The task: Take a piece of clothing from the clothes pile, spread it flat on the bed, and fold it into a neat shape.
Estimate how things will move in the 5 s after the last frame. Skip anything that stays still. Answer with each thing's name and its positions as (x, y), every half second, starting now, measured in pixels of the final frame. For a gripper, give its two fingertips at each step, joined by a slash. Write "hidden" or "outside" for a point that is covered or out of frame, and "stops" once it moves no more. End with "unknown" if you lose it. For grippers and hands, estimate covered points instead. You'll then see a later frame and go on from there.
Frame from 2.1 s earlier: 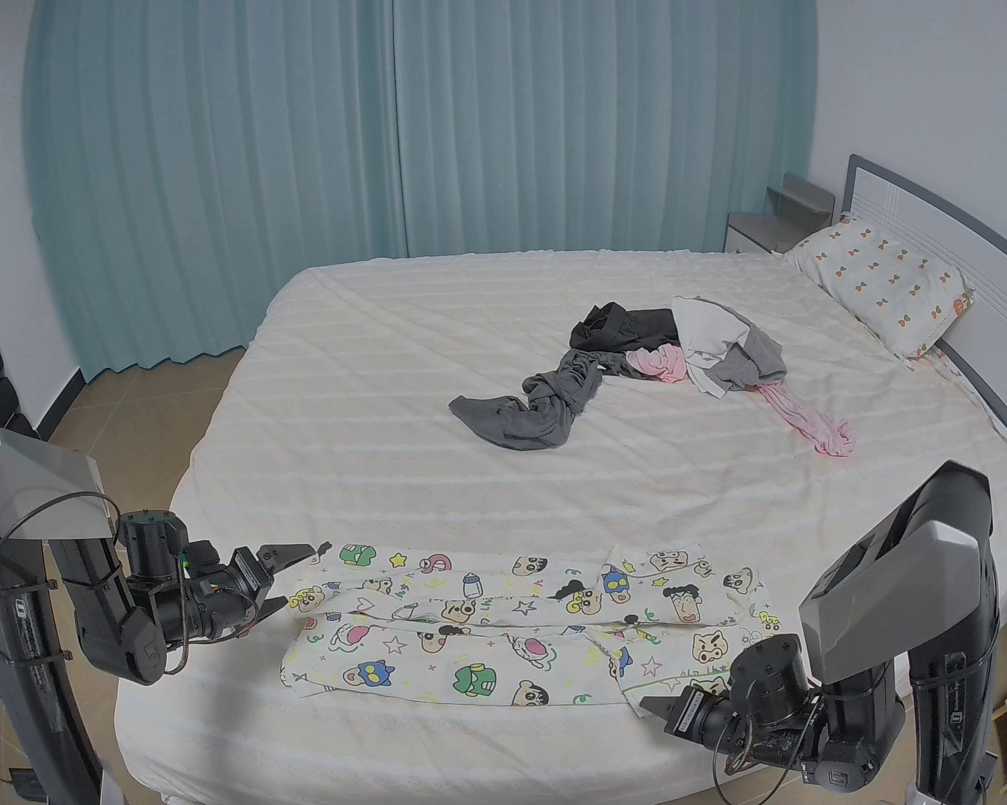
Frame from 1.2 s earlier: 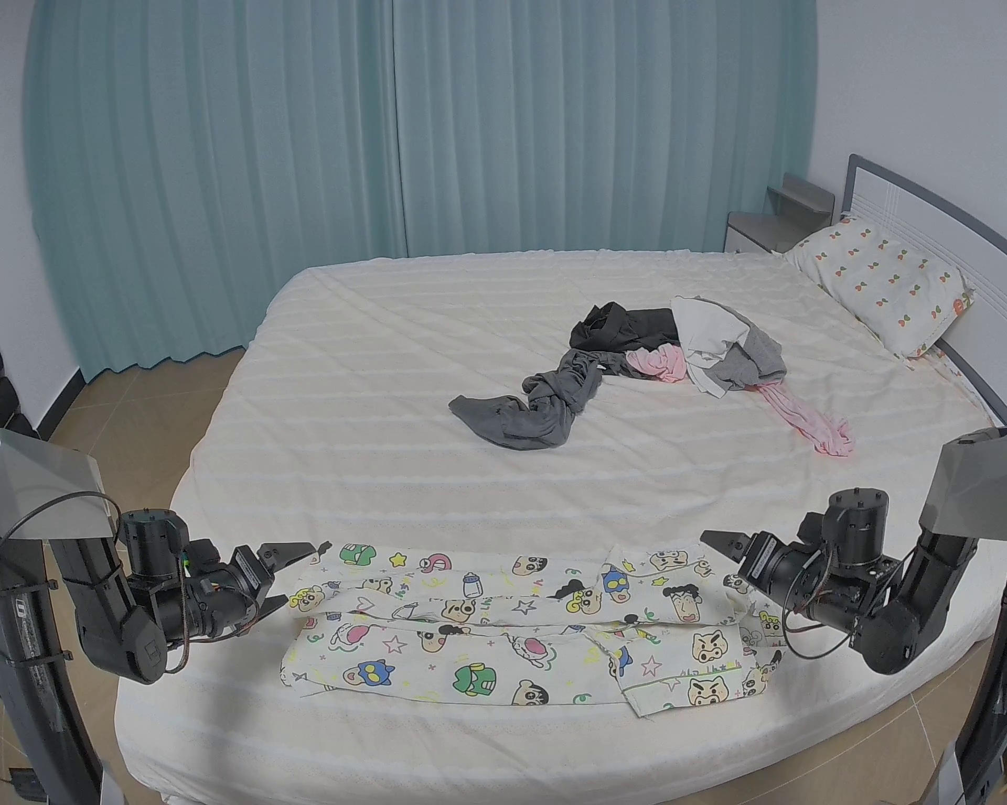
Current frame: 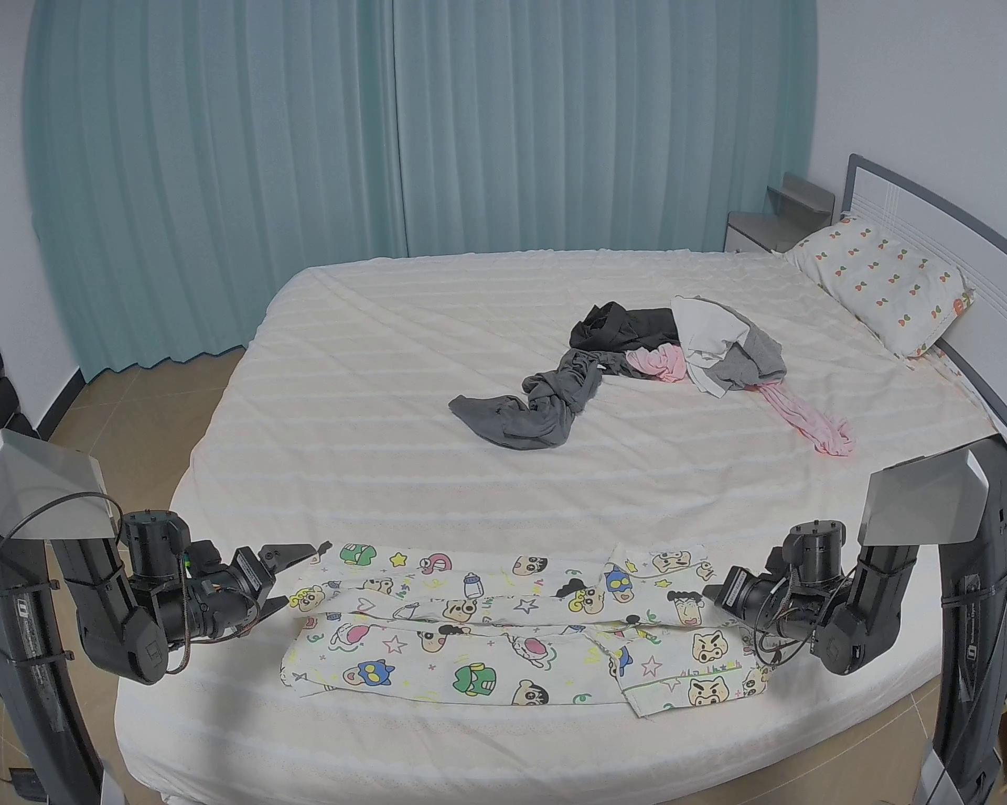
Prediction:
robot's left gripper: (285, 599)/(311, 552) (286, 600)/(313, 553) (285, 598)/(315, 556) (288, 568)/(331, 544) (302, 567)/(350, 566) (319, 582)/(355, 584) (332, 569)/(335, 569) (345, 524)/(348, 523) (339, 542)/(343, 541) (286, 588)/(338, 592) (307, 593)/(362, 597)
robot's right gripper: (709, 589)/(710, 590) (722, 596)/(724, 597) (728, 593)/(734, 596) (709, 585)/(752, 607) (705, 590)/(749, 611) (704, 593)/(748, 614) (702, 596)/(746, 616) stops

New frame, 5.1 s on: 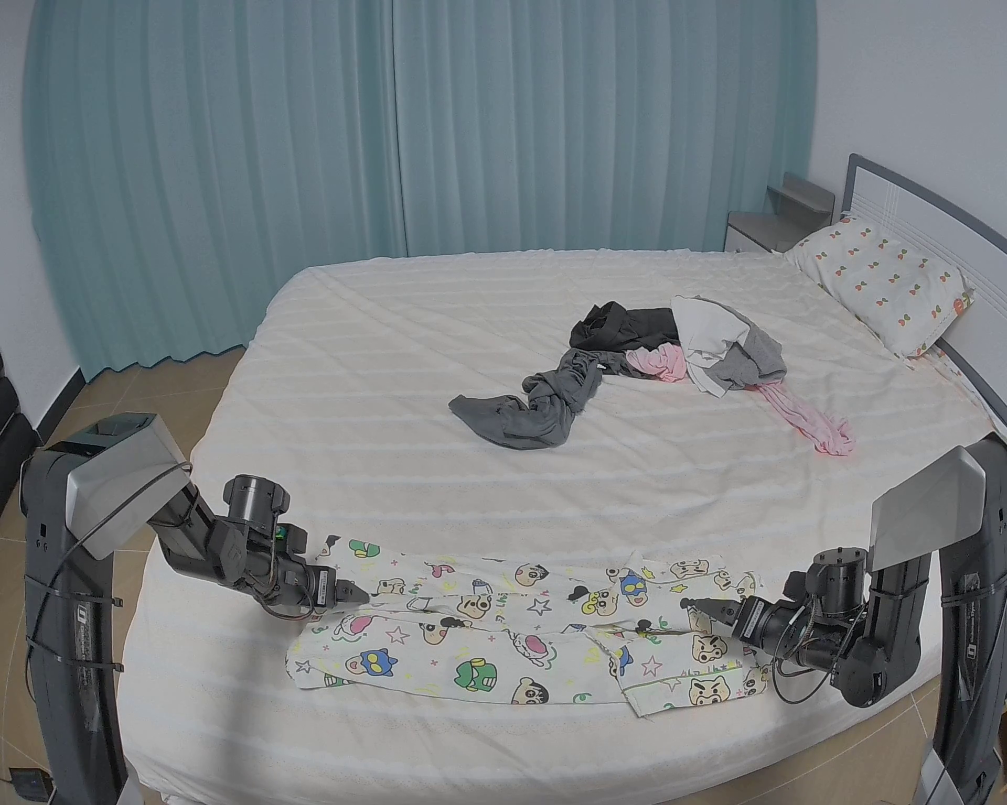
cartoon print white shirt: (533, 627) (533, 628) (531, 628) (513, 625) (475, 620) (436, 615) (447, 617) (459, 618) (470, 621) (482, 623) (494, 626)
robot's left gripper: (309, 597)/(365, 601) (338, 613)/(345, 614) (335, 610)/(338, 610) (316, 595)/(319, 596) (281, 579)/(284, 579) (213, 559)/(216, 558) (191, 527)/(194, 527) (312, 532)/(316, 531) (463, 522)/(467, 521) (514, 523)/(520, 521) (478, 533)/(568, 500)
robot's right gripper: (700, 603)/(744, 623) (700, 603)/(745, 622) (703, 596)/(747, 617) (717, 578)/(759, 602) stops

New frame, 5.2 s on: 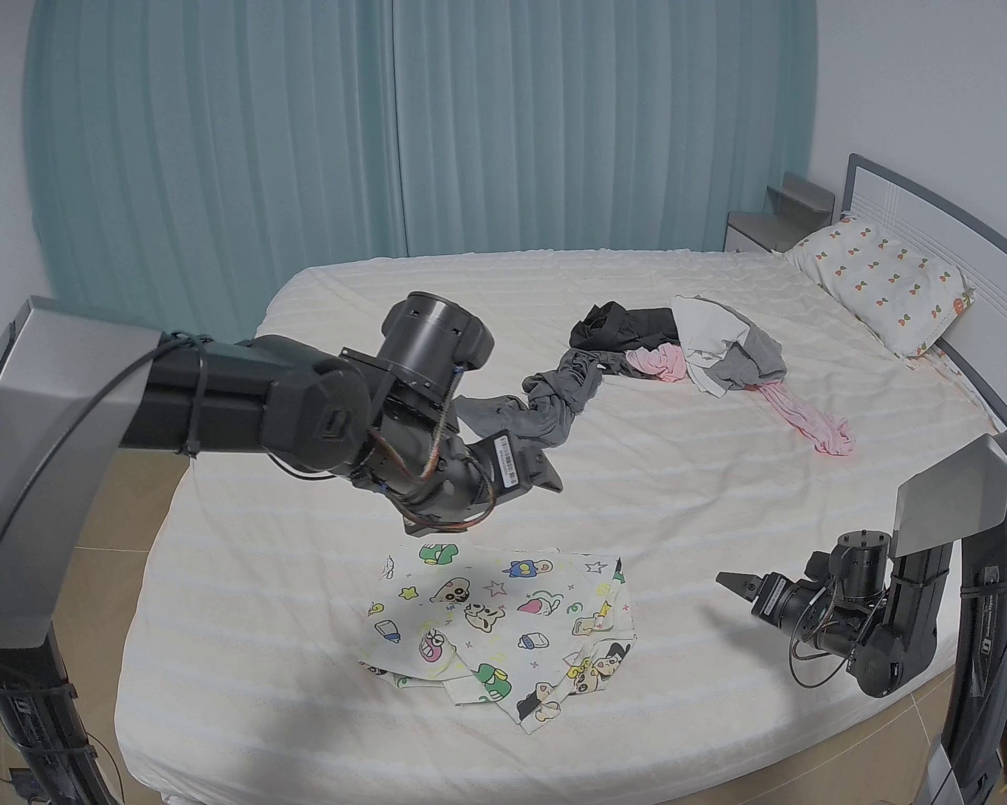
cartoon print white shirt: (499, 627) (499, 622) (499, 600) (505, 596) (534, 599) (564, 601) (576, 602) stops
robot's left gripper: (451, 525)/(538, 487) (360, 568)/(420, 515) (330, 582)/(375, 520) (307, 571)/(341, 505) (309, 559)/(337, 501) (312, 582)/(340, 527) stops
robot's right gripper: (720, 576)/(761, 601) (717, 579)/(758, 604) (704, 587)/(746, 610) (650, 561)/(697, 581) (597, 613)/(646, 634) (595, 645)/(650, 659) (597, 638)/(652, 648) (626, 651)/(629, 652) (640, 645)/(643, 645) (658, 623)/(664, 625) (616, 651)/(669, 661)

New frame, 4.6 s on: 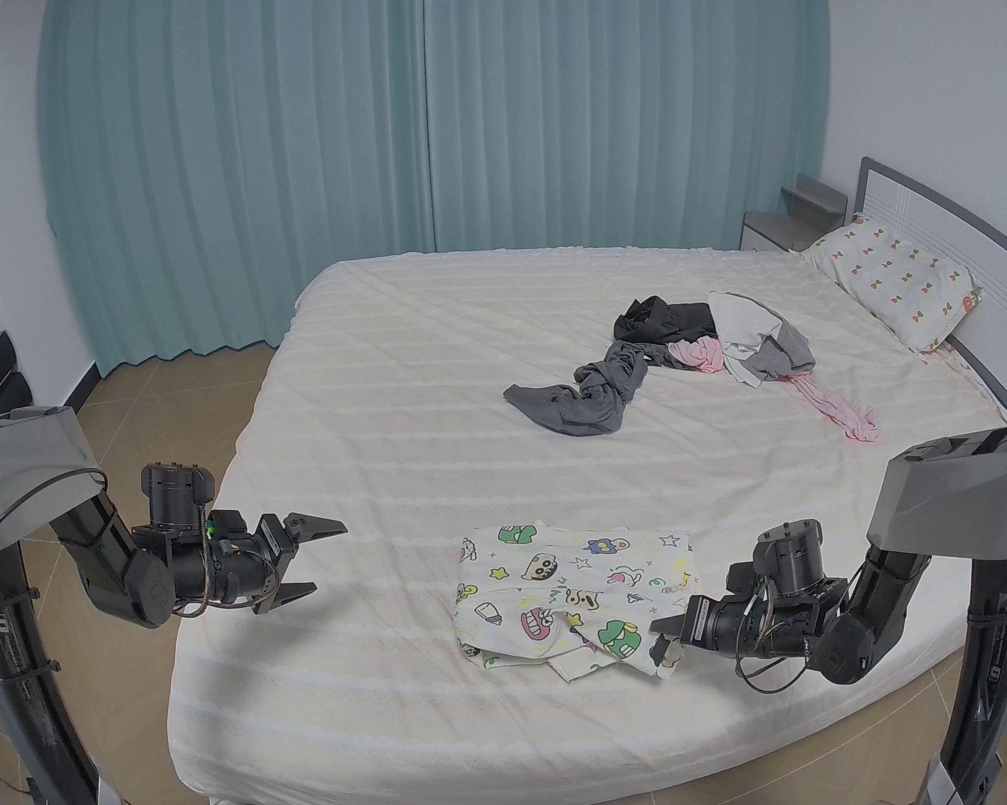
robot's right gripper: (649, 625)/(667, 631) (614, 657)/(669, 666) (618, 671)/(658, 673) (651, 668)/(654, 668) (694, 632)/(696, 632) (701, 626)/(705, 627) (679, 560)/(729, 583) (651, 539)/(696, 571) (646, 544)/(678, 567) (676, 526)/(677, 528) (680, 505)/(682, 506)

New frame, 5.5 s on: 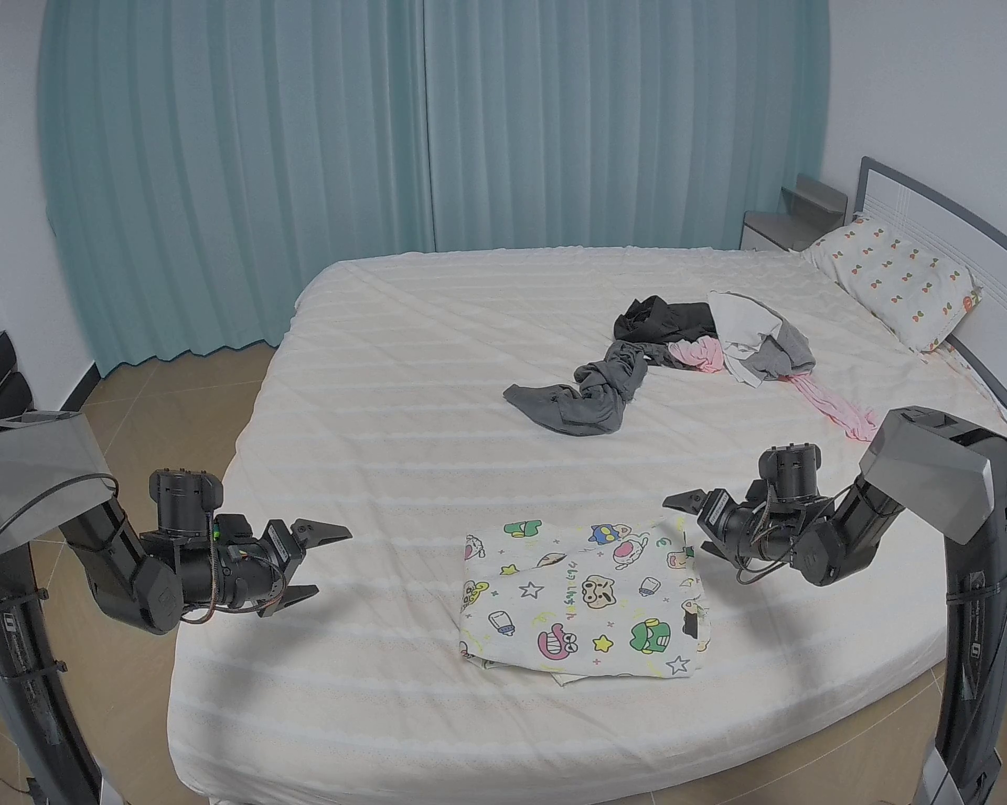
robot's right gripper: (665, 509)/(702, 550) (643, 552)/(686, 585) (656, 563)/(673, 575) (679, 573)/(682, 575) (689, 572)/(692, 574) (668, 575)/(701, 592) (649, 572)/(697, 595) (649, 570)/(696, 592) (655, 559)/(703, 582) (638, 578)/(689, 598) (657, 582)/(662, 584)

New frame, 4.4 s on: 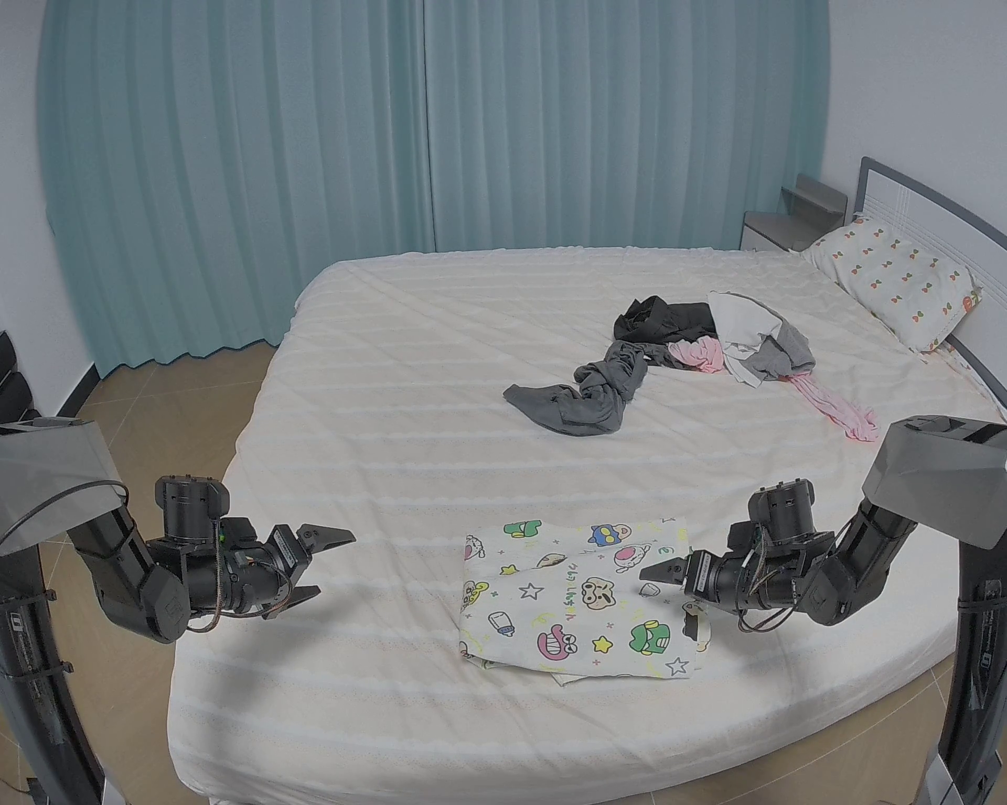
cartoon print white shirt: (584, 599) (584, 599) (585, 599) (584, 599) (584, 599) (584, 599) (584, 599) (584, 602) (587, 630) stops
robot's left gripper: (318, 589)/(351, 540) (318, 589)/(351, 540) (318, 589)/(351, 540) (324, 592)/(360, 546) (391, 593)/(447, 572) (458, 594)/(520, 581) (455, 602)/(516, 584) (435, 585)/(496, 557) (426, 597)/(491, 585) (450, 605)/(515, 599) (469, 609)/(523, 605)
robot's right gripper: (641, 577)/(691, 597) (651, 578)/(666, 585) (685, 576)/(687, 578) (691, 568)/(695, 571) (667, 576)/(716, 594) (649, 582)/(700, 599) (648, 578)/(698, 598) (660, 568)/(709, 591) (662, 589)/(714, 609) (645, 615)/(701, 624) (627, 627)/(682, 635)

